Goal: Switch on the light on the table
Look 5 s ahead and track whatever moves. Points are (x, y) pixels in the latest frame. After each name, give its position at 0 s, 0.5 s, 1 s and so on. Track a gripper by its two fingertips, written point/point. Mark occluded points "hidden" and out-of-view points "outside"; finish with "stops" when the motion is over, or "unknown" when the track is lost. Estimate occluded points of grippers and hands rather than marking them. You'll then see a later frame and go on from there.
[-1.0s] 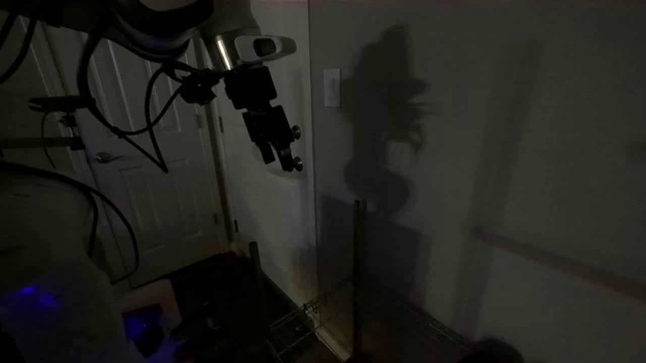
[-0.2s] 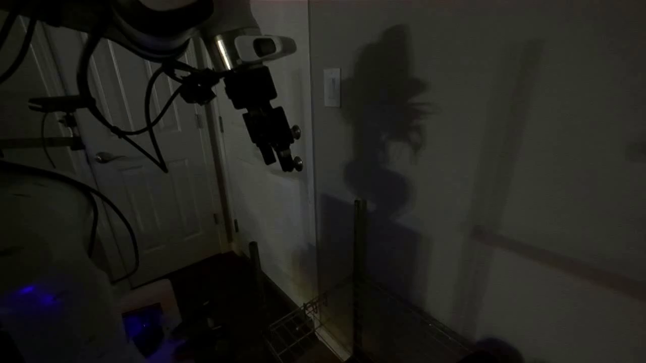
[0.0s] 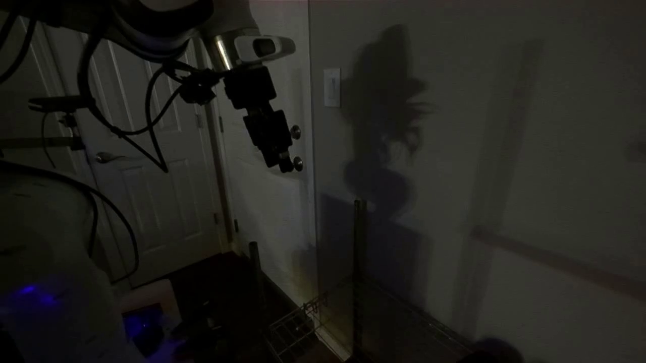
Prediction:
gripper: (287, 170)/(274, 166) (278, 149)/(273, 149) (276, 123)/(275, 123) (281, 111)/(281, 111) (282, 110)/(281, 110) (278, 110)/(278, 110) (282, 102)/(282, 102) (297, 92)/(297, 92) (313, 80)/(313, 80) (322, 80)/(322, 80) (326, 84)/(326, 84)

